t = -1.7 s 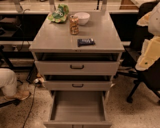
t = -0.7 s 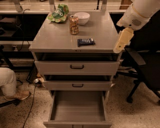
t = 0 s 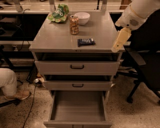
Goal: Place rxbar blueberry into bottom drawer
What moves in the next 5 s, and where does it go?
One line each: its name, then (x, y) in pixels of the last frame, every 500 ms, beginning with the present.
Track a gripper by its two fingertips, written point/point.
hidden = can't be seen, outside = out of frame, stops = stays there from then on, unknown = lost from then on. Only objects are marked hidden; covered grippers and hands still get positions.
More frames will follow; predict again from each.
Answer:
dark blue rxbar blueberry snack bar: (86, 42) (86, 42) (86, 42) (86, 42) (86, 42) (88, 39) (91, 36) (97, 32) (105, 32) (108, 37) (107, 49)
robot gripper with yellow fingers: (114, 51)/(114, 46) (101, 46)/(101, 40) (92, 45)/(93, 38) (87, 45)/(88, 38) (85, 46)/(86, 39) (87, 43)/(88, 37) (89, 39)/(90, 35) (95, 34)/(96, 32) (103, 34)/(103, 32) (105, 40)/(105, 37) (103, 51)/(104, 49)

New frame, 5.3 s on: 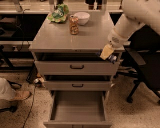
dark blue rxbar blueberry snack bar: (106, 56) (105, 70) (104, 75) (100, 82) (97, 89) (95, 95) (92, 103) (88, 106) (86, 108) (86, 108) (85, 107)
robot gripper with yellow fingers: (103, 58)/(104, 56) (102, 72)/(102, 69) (100, 77)/(101, 74) (97, 83)/(97, 80) (94, 90)/(94, 88) (92, 97)/(93, 94) (90, 104)/(90, 102) (86, 107)/(86, 105) (84, 109)/(84, 107) stops

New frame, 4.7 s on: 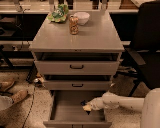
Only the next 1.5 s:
dark blue rxbar blueberry snack bar: (86, 107) (84, 107) (84, 106) (83, 111)
robot gripper with yellow fingers: (84, 109)/(84, 107) (83, 109)/(83, 106) (82, 108)/(82, 106) (80, 108)/(81, 104)

